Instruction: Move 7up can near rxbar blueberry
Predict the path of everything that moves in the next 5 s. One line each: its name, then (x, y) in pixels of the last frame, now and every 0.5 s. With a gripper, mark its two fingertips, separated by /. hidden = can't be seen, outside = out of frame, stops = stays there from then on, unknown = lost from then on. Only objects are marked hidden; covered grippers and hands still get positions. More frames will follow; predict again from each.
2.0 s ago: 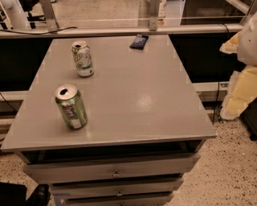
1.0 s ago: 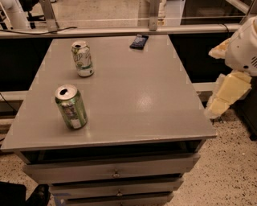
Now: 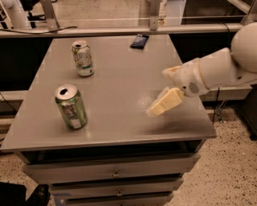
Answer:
white and green 7up can: (83, 59) (83, 59) (83, 59) (83, 59) (83, 59) (83, 59) (83, 59) (83, 59) (84, 59) (98, 56) (112, 53)
robot gripper: (149, 113)/(163, 72) (127, 103)/(149, 70) (124, 98)/(146, 66) (117, 93)/(140, 61) (105, 86)/(127, 56) (93, 79)/(115, 50) (81, 75)/(102, 47) (77, 70)/(91, 51) (78, 67)/(87, 54) (92, 65)/(101, 52) (105, 62)/(116, 49)

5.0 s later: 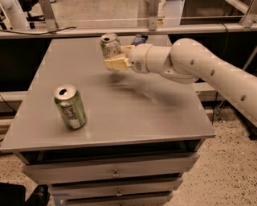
white and green 7up can: (112, 53) (129, 51) (137, 49) (144, 45) (157, 36) (160, 30) (159, 30) (157, 32) (157, 33) (158, 34) (159, 35)
robot gripper: (105, 62)/(116, 49) (121, 61)/(133, 48) (128, 60)/(142, 46) (135, 55)/(149, 42) (149, 45)/(161, 35) (152, 38)/(163, 29) (152, 37)/(163, 28) (150, 39)/(161, 30) (150, 39)/(160, 31) (149, 41)/(162, 31) (145, 43)/(165, 30)

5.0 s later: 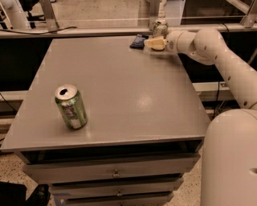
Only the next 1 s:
robot gripper: (145, 43)/(165, 30) (145, 46)/(175, 31) (149, 47)/(183, 31)

